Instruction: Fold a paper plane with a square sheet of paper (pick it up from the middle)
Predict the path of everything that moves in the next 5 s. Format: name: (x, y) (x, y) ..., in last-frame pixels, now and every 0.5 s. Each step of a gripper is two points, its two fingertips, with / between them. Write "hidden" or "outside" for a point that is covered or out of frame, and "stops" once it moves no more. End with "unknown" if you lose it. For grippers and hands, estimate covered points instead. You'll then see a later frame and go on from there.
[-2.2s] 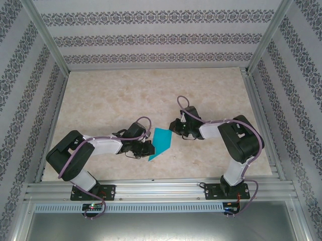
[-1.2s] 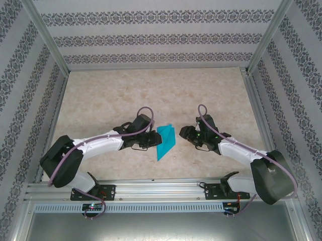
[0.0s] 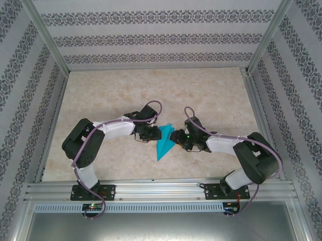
turquoise folded paper: (166, 140) (164, 140) (163, 139) (163, 139) (163, 140) (163, 141) (164, 140) (165, 136) (175, 123) (186, 125) (158, 133)
robot's left gripper: (156, 139)/(160, 139) (156, 141)/(159, 140) (156, 141)/(159, 140) (156, 141)/(158, 140) (155, 141)/(158, 141) (155, 141)/(158, 141) (155, 141)/(158, 141) (153, 140)/(156, 140) (136, 128)/(140, 127) (112, 131)/(117, 129) (99, 138)/(107, 135)
robot's right gripper: (171, 139)/(176, 142) (170, 139)/(176, 142) (167, 136)/(172, 140) (162, 131)/(167, 135) (161, 131)/(167, 135) (163, 139)/(169, 143) (162, 137)/(167, 141) (164, 136)/(164, 136) (175, 115)/(176, 115) (179, 118)/(180, 118) (147, 130)/(151, 128)

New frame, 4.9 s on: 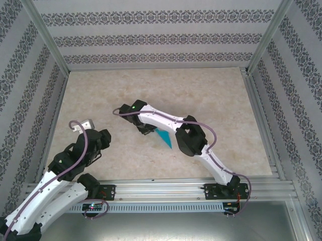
turquoise folded paper: (160, 132) (150, 135) (147, 135) (147, 135) (148, 135) (152, 136) (158, 138) stops
robot's left gripper: (100, 135)/(107, 132) (103, 144)/(113, 141) (107, 146)/(119, 143) (111, 144)/(124, 141) (117, 138)/(130, 134) (126, 136)/(138, 131) (134, 137)/(145, 132) (136, 137)/(147, 131) (140, 138)/(151, 132) (146, 138)/(155, 133) (150, 136)/(158, 132)
robot's right gripper: (154, 128)/(156, 126) (141, 134)/(153, 129) (164, 136)/(173, 136) (151, 131)/(154, 131) (147, 126)/(150, 127) (155, 127)/(158, 129) (163, 124)/(165, 125) (157, 144)/(158, 144) (164, 146)/(165, 146) stops

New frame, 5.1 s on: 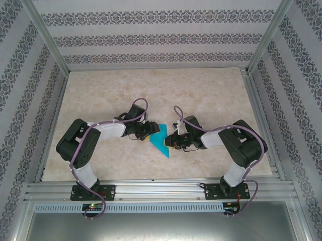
robot's left gripper: (152, 136)/(159, 131) (156, 132)/(158, 131) (155, 131)/(155, 131) (153, 128)/(154, 127) (152, 129)/(153, 129) (152, 130)/(153, 129) (151, 132)/(153, 130) (145, 134)/(153, 127) (151, 130)/(153, 129) stops
robot's right gripper: (164, 144)/(165, 145) (163, 143)/(166, 144) (167, 137)/(172, 137) (160, 153)/(167, 147) (161, 147)/(165, 142) (161, 144)/(163, 142) stops

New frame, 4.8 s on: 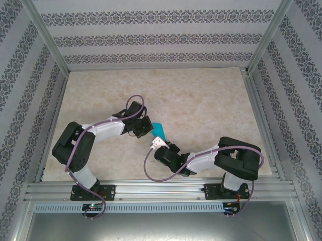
robot's left gripper: (152, 130)/(152, 130) (151, 130)/(152, 130) (138, 128)/(144, 124) (135, 132)/(141, 128) (139, 134)/(144, 131) (146, 136)/(151, 133) (156, 137)/(161, 134) (159, 137)/(163, 134) stops
robot's right gripper: (162, 145)/(163, 143) (163, 144)/(163, 144) (162, 144)/(162, 144) (162, 145)/(162, 145) (163, 146)/(163, 146) (162, 145)/(162, 145) (162, 145)/(162, 145) (162, 145)/(162, 145) (161, 145)/(163, 145) (165, 146)/(167, 146) (166, 149)/(166, 149)

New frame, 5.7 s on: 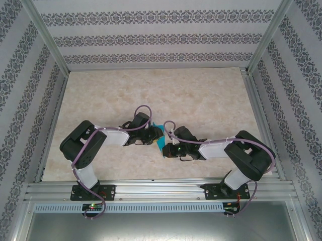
robot's right gripper: (162, 153)/(163, 153) (163, 151)/(165, 151) (162, 149)/(163, 149) (161, 150)/(163, 150) (162, 152)/(164, 153) (164, 151)/(164, 151) (162, 153)/(163, 153) (161, 145)/(162, 145) (155, 148)/(155, 148) (154, 151)/(155, 151) (156, 156)/(156, 156)

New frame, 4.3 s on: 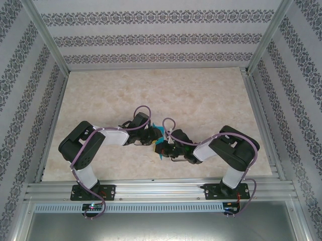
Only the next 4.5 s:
turquoise folded paper: (158, 139) (159, 139) (159, 141) (159, 141) (159, 141) (159, 141) (158, 142) (157, 144) stops
robot's left gripper: (158, 139)/(162, 137) (158, 140)/(161, 137) (158, 141)/(162, 138) (158, 141)/(162, 139) (158, 141)/(162, 138) (158, 141)/(162, 138) (156, 141)/(161, 137) (152, 132)/(158, 130) (152, 135)/(158, 133) (155, 139)/(160, 137)
robot's right gripper: (154, 151)/(154, 151) (156, 154)/(156, 155) (156, 157)/(157, 157) (158, 162)/(158, 162) (160, 156)/(160, 156) (158, 152)/(158, 152) (158, 154)/(158, 154) (160, 157)/(160, 157) stops

